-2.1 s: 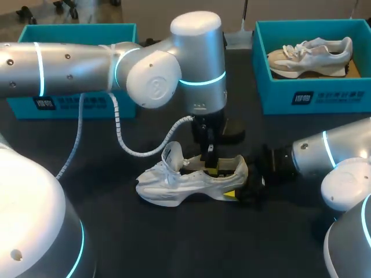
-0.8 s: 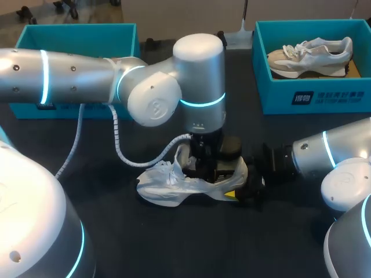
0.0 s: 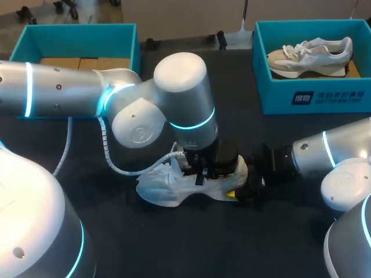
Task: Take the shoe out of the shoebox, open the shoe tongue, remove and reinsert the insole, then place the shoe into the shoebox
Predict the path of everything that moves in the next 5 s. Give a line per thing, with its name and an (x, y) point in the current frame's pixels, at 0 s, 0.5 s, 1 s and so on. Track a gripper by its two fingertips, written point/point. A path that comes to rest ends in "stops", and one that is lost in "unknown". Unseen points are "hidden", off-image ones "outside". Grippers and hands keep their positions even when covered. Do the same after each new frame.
blue and black insole: (194, 181) (194, 178) (195, 175) (196, 172) (197, 170) (198, 167) (201, 168) (201, 168) (201, 167) (204, 164) (218, 145)
robot's left gripper: (210, 181)/(209, 183) (206, 174)/(206, 175) (201, 164)/(201, 164) (204, 160)/(204, 161) (199, 157)/(199, 157) (210, 152)/(210, 159) (217, 152)/(216, 164) (222, 156)/(220, 167) (226, 159)/(226, 163) (225, 160)/(225, 162) (243, 135)/(242, 137)

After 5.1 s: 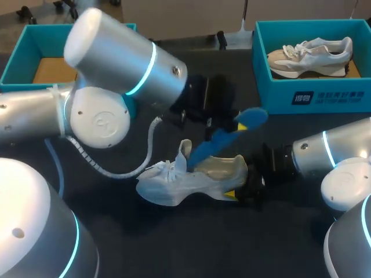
blue and black insole: (221, 140) (239, 112) (257, 85) (267, 71) (266, 68) (255, 75) (240, 90) (235, 98) (233, 104) (232, 107) (232, 107)
robot's left gripper: (245, 126)/(245, 128) (267, 84)/(267, 86) (279, 55)/(279, 58) (283, 55)/(283, 57) (287, 29)/(288, 31) (266, 27)/(266, 27) (249, 36)/(249, 35) (248, 57)/(248, 55) (243, 59)/(243, 57) stops
robot's right gripper: (226, 195)/(226, 172) (226, 195)/(226, 172) (226, 195)/(226, 172) (226, 195)/(226, 172) (226, 195)/(226, 172) (226, 195)/(226, 172) (226, 195)/(226, 172) (226, 195)/(226, 172) (226, 195)/(226, 172) (226, 196)/(226, 171) (231, 192)/(235, 168)

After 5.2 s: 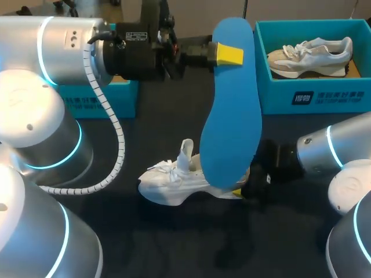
robot's right gripper: (234, 193)/(239, 169) (240, 189)/(247, 164) (239, 185)/(249, 160) (243, 183)/(251, 156) (243, 176)/(246, 149) (246, 177)/(245, 150) (244, 176)/(244, 149) (240, 171)/(242, 144) (228, 163)/(229, 137) (213, 169)/(215, 146) (208, 173)/(209, 158)

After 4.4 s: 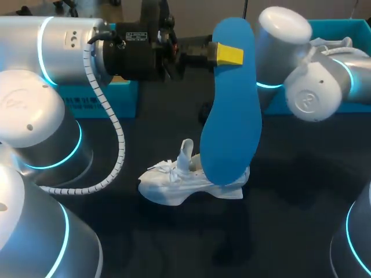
white sneaker: (194, 178) (194, 178) (194, 178) (195, 166) (203, 158) (207, 154) (208, 161) (209, 168) (209, 171) stops
robot's right gripper: (215, 169)/(216, 145) (209, 174)/(210, 156) (210, 167)/(210, 166) (214, 163)/(214, 163) (221, 160)/(221, 159) (225, 158)/(226, 157) (224, 165)/(225, 165) (223, 177)/(224, 177) (213, 175)/(224, 176) (205, 161)/(229, 172) (212, 161)/(232, 172)

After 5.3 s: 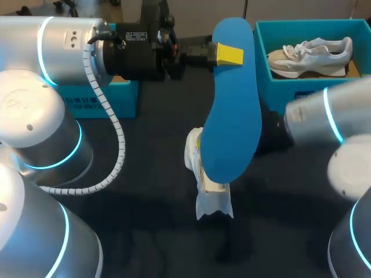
blue and black insole: (232, 104) (232, 104) (232, 104) (228, 102) (211, 94) (201, 87) (204, 81) (205, 87) (197, 100) (198, 112) (203, 121)
robot's left gripper: (243, 59)/(243, 57) (243, 59)/(243, 57) (243, 59)/(243, 57) (243, 58)/(243, 57) (226, 59)/(226, 59) (209, 75)/(209, 77) (215, 72)/(215, 74) (212, 84)/(212, 87) (198, 107)/(198, 109) (201, 127)/(201, 129) (208, 137)/(207, 138)
robot's right gripper: (197, 148)/(218, 157) (201, 117)/(216, 134) (232, 100)/(236, 126) (250, 101)/(250, 128) (250, 102)/(251, 128) (251, 102)/(251, 128) (251, 102)/(251, 128) (251, 102)/(251, 128) (251, 102)/(251, 128) (251, 102)/(251, 128) (246, 102)/(246, 129)

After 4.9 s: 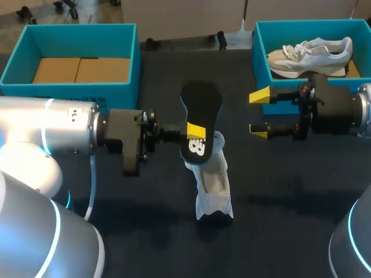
blue and black insole: (201, 120) (213, 125) (222, 125) (227, 121) (229, 122) (228, 128) (227, 134) (225, 136) (223, 136) (220, 136) (219, 137)
robot's left gripper: (205, 135)/(205, 136) (220, 139)/(219, 140) (230, 146)/(229, 147) (234, 147)/(233, 147) (228, 138)/(225, 146) (202, 124)/(194, 143) (195, 112)/(178, 133) (204, 105)/(183, 130) (211, 93)/(181, 115) (217, 97)/(181, 117) (227, 95)/(186, 110)
robot's right gripper: (249, 102)/(249, 128) (233, 103)/(234, 129) (229, 106)/(230, 118) (227, 110)/(227, 114) (229, 113)/(229, 114) (230, 119)/(230, 120) (227, 125)/(227, 126) (225, 127)/(225, 128) (223, 128)/(223, 129) (221, 127)/(221, 128) (219, 128)/(219, 129)

